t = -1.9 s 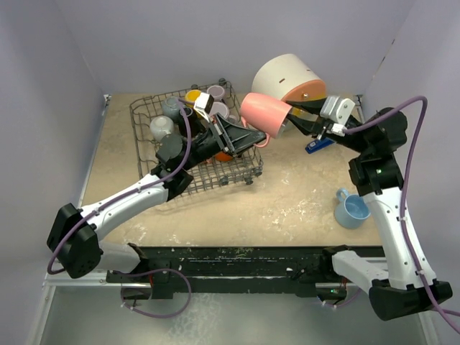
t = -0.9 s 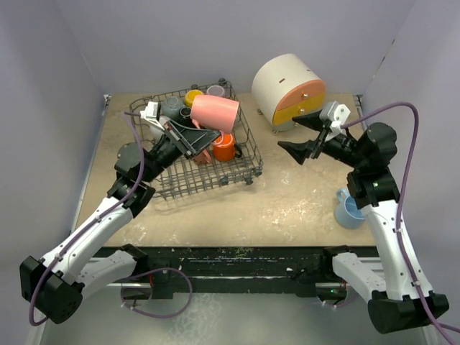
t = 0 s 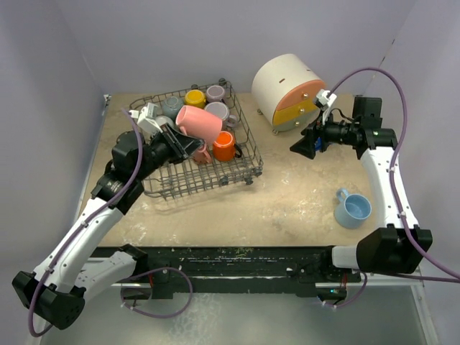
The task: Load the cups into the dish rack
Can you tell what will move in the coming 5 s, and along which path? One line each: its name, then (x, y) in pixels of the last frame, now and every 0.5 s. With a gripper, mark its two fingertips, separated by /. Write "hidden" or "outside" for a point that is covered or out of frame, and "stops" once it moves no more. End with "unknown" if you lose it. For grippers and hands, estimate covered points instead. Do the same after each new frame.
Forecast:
tall pink mug: (199, 127) (178, 131) hidden hidden hidden hidden (174, 155) stops
robot's left gripper: (200, 140)/(202, 139) (177, 141)/(180, 141) (170, 155)/(173, 154) (170, 162)/(172, 161) (174, 164)/(176, 163) (176, 164)/(183, 163) (174, 158)/(187, 155) (168, 153)/(186, 148) (169, 147)/(189, 141) (175, 148)/(194, 142) (178, 152)/(196, 145)
robot's right gripper: (290, 147)/(300, 133) (289, 153)/(299, 139) (289, 155)/(298, 142) (289, 155)/(299, 142) (289, 156)/(299, 143) (289, 157)/(299, 144) (290, 158)/(299, 145) (294, 160)/(303, 143) (312, 163)/(326, 145) (353, 174)/(371, 158) (361, 196)/(376, 181)

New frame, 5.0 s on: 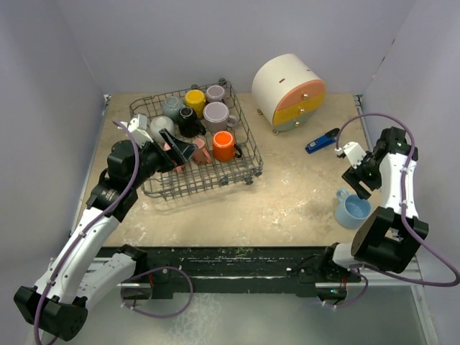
light blue mug: (352, 210) (351, 209) (350, 191) (349, 160) (333, 134) (314, 128) (301, 127) (294, 131) (290, 134) (290, 135) (265, 131)
robot's left gripper: (178, 153)/(196, 145) (177, 157)/(194, 148) (179, 157)/(195, 147) (195, 151)/(203, 137) (217, 144)/(221, 127) (234, 143)/(236, 127) (250, 148)/(251, 131) (271, 149)/(272, 132) (287, 153)/(289, 145) (287, 152)/(287, 149) (266, 149)/(266, 146)
robot's right gripper: (361, 197)/(375, 182) (360, 205)/(366, 198) (359, 202)/(360, 200) (363, 153)/(365, 151) (345, 120)/(347, 117) (322, 111)/(323, 108) (308, 113)/(308, 110) (297, 118)/(298, 115) (291, 126)/(291, 125) (292, 131)/(291, 128) (293, 145)/(292, 131)

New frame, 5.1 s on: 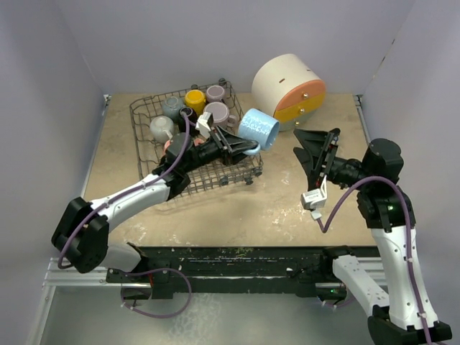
light blue mug: (257, 130) (240, 127) (224, 140) (213, 147) (205, 152) (200, 157) (199, 161) (198, 164) (198, 166) (198, 170) (198, 170)
robot's left gripper: (257, 146)/(257, 143) (240, 143)/(240, 140) (222, 155)/(224, 155) (204, 163)/(208, 164) (190, 164)/(193, 166) (187, 167)/(190, 169) (187, 168)/(190, 170) (186, 170)/(189, 172) (179, 159)/(189, 167) (164, 147)/(187, 155) (150, 122)/(178, 123)
robot's right gripper: (293, 148)/(294, 131) (283, 127)/(295, 98) (286, 133)/(300, 117) (292, 141)/(306, 128) (291, 145)/(305, 132) (292, 147)/(306, 134) (291, 148)/(305, 136) (291, 148)/(305, 136) (291, 148)/(305, 136) (291, 148)/(305, 134) (305, 124)/(326, 105)

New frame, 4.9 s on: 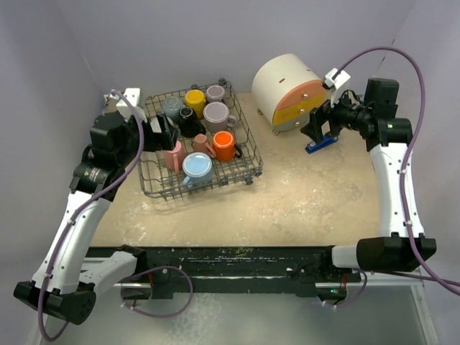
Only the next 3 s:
robot's left gripper: (152, 128)/(178, 130) (136, 89)/(165, 87) (116, 74)/(147, 73) (121, 76)/(149, 75) (124, 78)/(152, 77) stops
robot's right gripper: (302, 129)/(321, 111) (327, 77)/(362, 57) (352, 43)/(398, 25) (360, 40)/(409, 27) (360, 42)/(408, 29) (358, 45)/(406, 32) (356, 47)/(403, 34)

